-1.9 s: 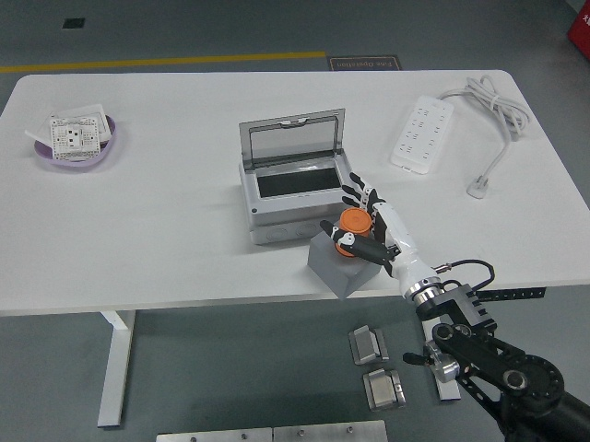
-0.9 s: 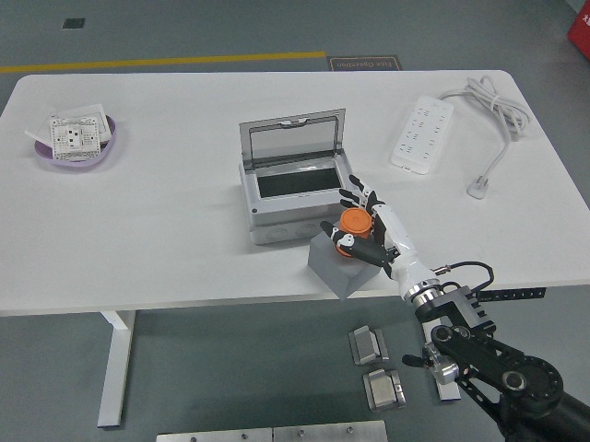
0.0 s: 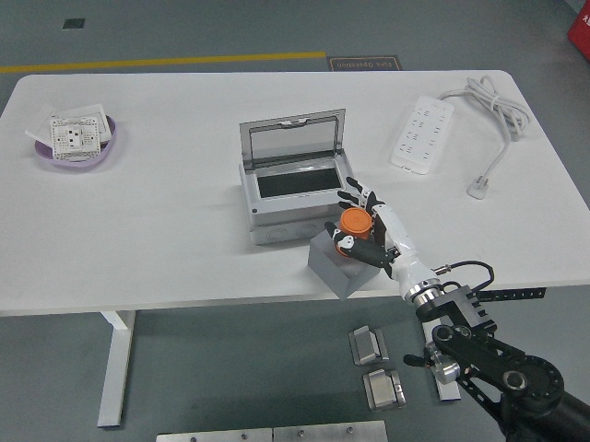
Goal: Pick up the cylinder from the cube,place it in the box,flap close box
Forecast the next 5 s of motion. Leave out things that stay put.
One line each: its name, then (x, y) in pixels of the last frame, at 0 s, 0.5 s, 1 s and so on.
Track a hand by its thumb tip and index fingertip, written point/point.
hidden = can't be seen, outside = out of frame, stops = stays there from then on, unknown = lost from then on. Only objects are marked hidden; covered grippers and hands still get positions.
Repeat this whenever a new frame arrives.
orange cylinder: (353, 232) (353, 232) (355, 231) (356, 231) (359, 225) (351, 199) (327, 166) (309, 160) (307, 169) (308, 174) (312, 179)
white and black robot hand: (326, 224)/(348, 179) (326, 225)/(347, 180) (334, 220)/(346, 181) (338, 217)/(340, 187) (341, 208)/(334, 195) (330, 185)/(323, 175) (303, 166)/(294, 154) (284, 169)/(274, 154) (282, 179)/(270, 164) (284, 186)/(267, 167) (287, 193)/(270, 170)

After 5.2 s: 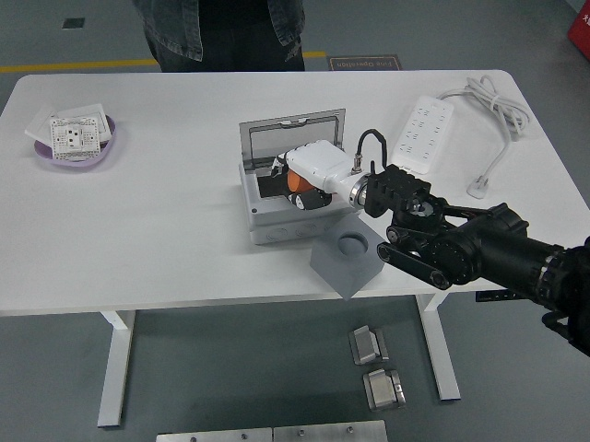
orange cylinder: (314, 181) (318, 178) (319, 175) (288, 184) (297, 182) stops
tinted transparent box lid: (292, 139) (292, 139) (292, 139) (292, 139) (292, 139) (292, 139) (293, 141) (294, 145) (295, 154) (297, 160) (298, 162)
white and black robot hand: (289, 195)/(273, 171) (293, 193)/(276, 166) (290, 189)/(278, 159) (288, 193)/(280, 150) (289, 156)/(289, 103) (276, 127)/(281, 74) (279, 151)/(281, 106) (283, 168)/(282, 122) (285, 188)/(281, 139) (288, 197)/(283, 146) (290, 200)/(288, 149)
human hand: outside outside outside outside (276, 117)/(283, 141) (276, 118)/(285, 148) (275, 114)/(285, 147) (275, 114)/(286, 148) (275, 113)/(285, 146) (276, 113)/(285, 147) (286, 120)/(304, 151)

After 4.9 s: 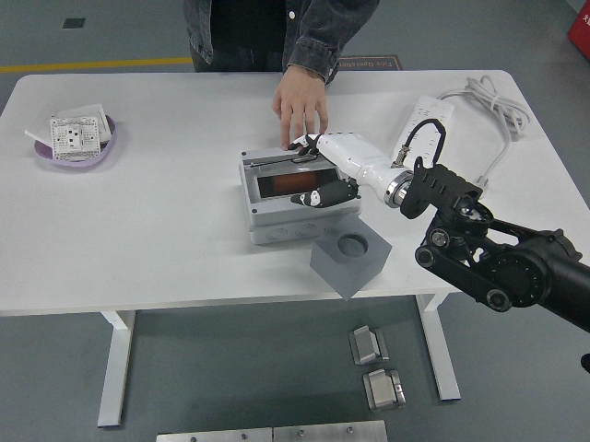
tinted transparent box lid: (298, 161) (299, 166) (302, 180) stops
white and black robot hand: (291, 199)/(289, 148) (287, 205)/(287, 153) (284, 213)/(284, 158) (307, 194)/(313, 141) (361, 155)/(381, 103) (443, 121)/(459, 92) (482, 143)/(475, 100) (517, 132)/(498, 98) (525, 130)/(501, 96) (534, 124)/(507, 94) (533, 125)/(506, 96)
human hand: (277, 114)/(286, 148) (325, 146)/(378, 162) (313, 149)/(363, 168) (241, 113)/(277, 127) (61, 23)/(65, 34) outside outside outside outside outside outside

